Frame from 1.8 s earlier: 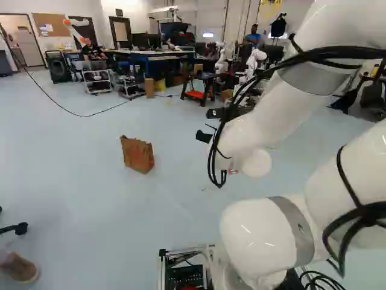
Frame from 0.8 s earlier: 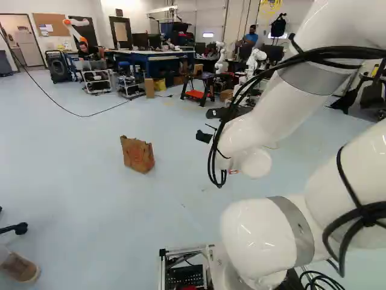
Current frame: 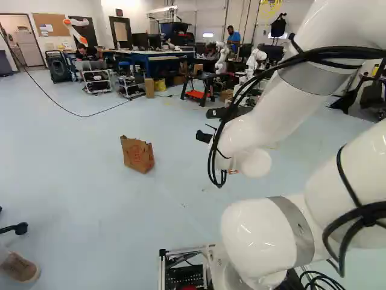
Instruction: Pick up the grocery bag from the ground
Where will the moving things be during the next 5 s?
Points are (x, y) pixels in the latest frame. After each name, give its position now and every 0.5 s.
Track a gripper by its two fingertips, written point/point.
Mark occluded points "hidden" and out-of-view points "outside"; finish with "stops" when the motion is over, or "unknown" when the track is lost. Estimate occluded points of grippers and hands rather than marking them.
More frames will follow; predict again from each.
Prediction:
brown paper grocery bag: (138, 155) (135, 158) (132, 165) (144, 169) (162, 172) (182, 179) (189, 190) (190, 201) (192, 209) stops
robot's right gripper: (198, 130)/(224, 129) (198, 130)/(224, 129) (198, 130)/(224, 129) (198, 130)/(224, 129) (198, 130)/(224, 129) (198, 130)/(224, 129) (198, 130)/(224, 129) (198, 130)/(224, 129) (198, 130)/(224, 129) (198, 138)/(223, 137) (192, 152)/(216, 149)

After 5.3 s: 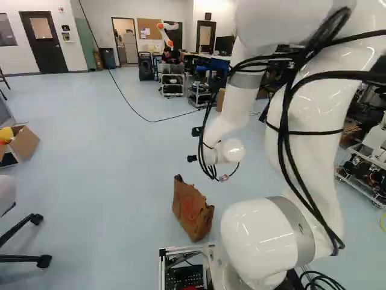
brown paper grocery bag: (192, 209) (192, 209) (192, 209) (192, 209) (192, 209) (192, 209) (193, 209) (194, 209) (195, 208) (196, 203) (197, 198)
robot's right gripper: (189, 157)/(211, 154) (185, 166)/(206, 161) (184, 173)/(203, 168) (184, 180)/(202, 175) (185, 186)/(202, 181) (184, 189)/(201, 185) (184, 193)/(200, 188) (188, 193)/(196, 190) (191, 191)/(192, 191) (192, 187)/(193, 187) (192, 183)/(193, 182)

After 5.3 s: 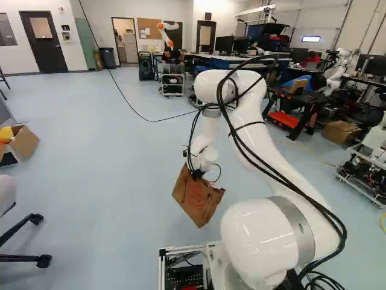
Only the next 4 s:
brown paper grocery bag: (197, 195) (198, 190) (199, 184) (200, 178) (201, 175) (202, 171) (203, 163) (206, 154) (209, 147)
robot's right gripper: (192, 178)/(193, 178) (192, 172)/(193, 171) (193, 166)/(194, 165) (194, 161)/(195, 160) (195, 157)/(196, 156) (196, 154)/(197, 154) (199, 146)/(200, 146) (204, 137)/(205, 137) (208, 131)/(209, 131)

